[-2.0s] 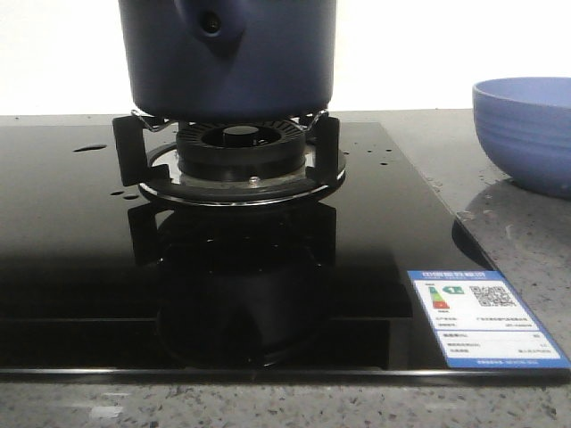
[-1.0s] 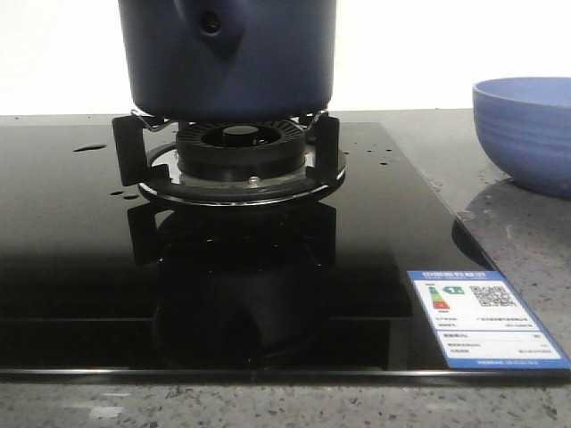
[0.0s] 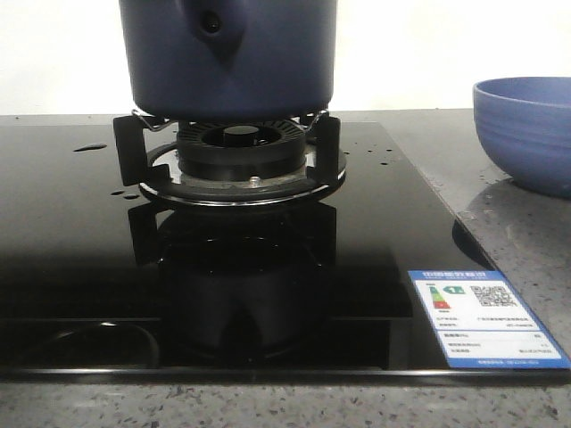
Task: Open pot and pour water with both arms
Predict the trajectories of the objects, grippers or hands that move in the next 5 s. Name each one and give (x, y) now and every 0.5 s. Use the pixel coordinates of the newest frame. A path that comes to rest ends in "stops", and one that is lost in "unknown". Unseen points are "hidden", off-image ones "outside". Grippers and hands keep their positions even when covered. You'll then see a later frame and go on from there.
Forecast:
light blue bowl: (530, 136) (530, 136) (525, 122) (507, 36) hidden hidden hidden hidden hidden hidden hidden

